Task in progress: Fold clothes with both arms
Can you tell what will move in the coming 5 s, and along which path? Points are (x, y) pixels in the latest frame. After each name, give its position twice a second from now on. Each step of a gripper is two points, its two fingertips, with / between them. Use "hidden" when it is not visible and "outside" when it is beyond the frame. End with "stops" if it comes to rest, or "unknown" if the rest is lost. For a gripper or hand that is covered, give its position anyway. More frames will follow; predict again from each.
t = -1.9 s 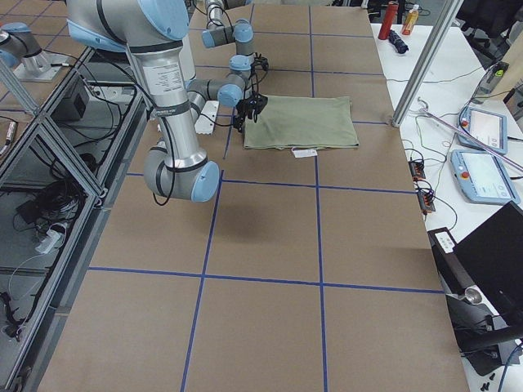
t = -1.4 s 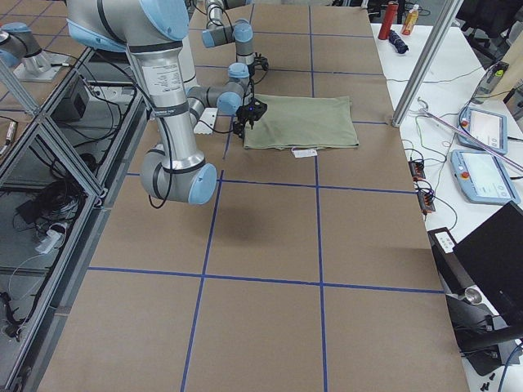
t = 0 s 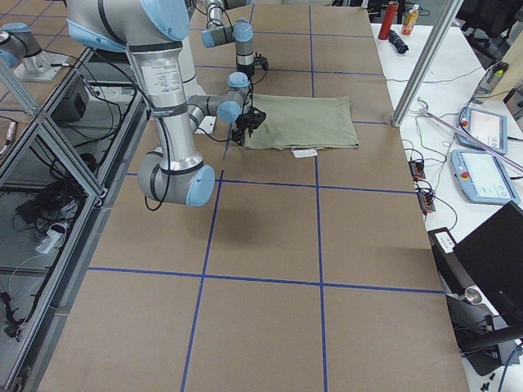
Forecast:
olive green garment: (300, 122) (300, 122) (299, 122) (297, 121) (293, 120) (284, 118) (280, 117) (289, 117) (293, 117) (296, 117) (298, 118)
robot's left gripper: (249, 98)/(249, 99) (249, 98)/(249, 99) (249, 99)/(249, 99) (249, 98)/(249, 98) (238, 93)/(239, 93) (226, 85)/(226, 86) (235, 82)/(235, 82) (263, 80)/(263, 80) (283, 83)/(283, 84) (307, 87)/(308, 88) (332, 69)/(335, 77)
robot's right gripper: (250, 133)/(240, 145) (249, 135)/(242, 143) (246, 137)/(245, 138) (247, 130)/(246, 131) (242, 122)/(242, 123) (228, 111)/(227, 112) (239, 110)/(239, 111) (269, 108)/(268, 108) (294, 112)/(293, 113) (311, 116)/(310, 117) (333, 121)/(326, 132)

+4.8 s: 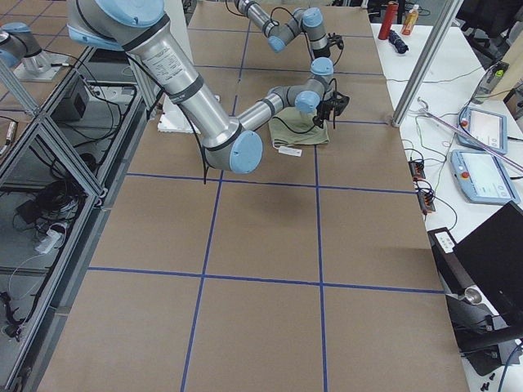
robot's left gripper: (327, 78)/(329, 82) (333, 60)/(335, 69) (327, 27)/(324, 35) outside/(321, 3) outside outside outside stops
robot's right gripper: (326, 120)/(321, 127) (342, 122)/(334, 137) (350, 159)/(347, 179) (341, 212)/(344, 238) (315, 241)/(318, 269) (293, 247)/(294, 276) (280, 258)/(280, 288) (275, 263)/(273, 293) (276, 261)/(275, 291) (280, 259)/(279, 289) (283, 259)/(282, 288)

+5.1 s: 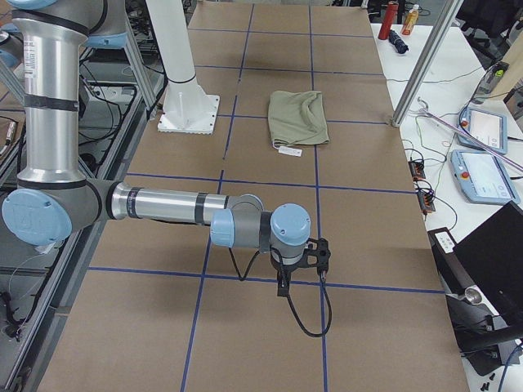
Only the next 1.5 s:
robot's right gripper: (284, 259)/(282, 289) (288, 257)/(287, 287) (296, 250)/(296, 280) (297, 249)/(297, 279)

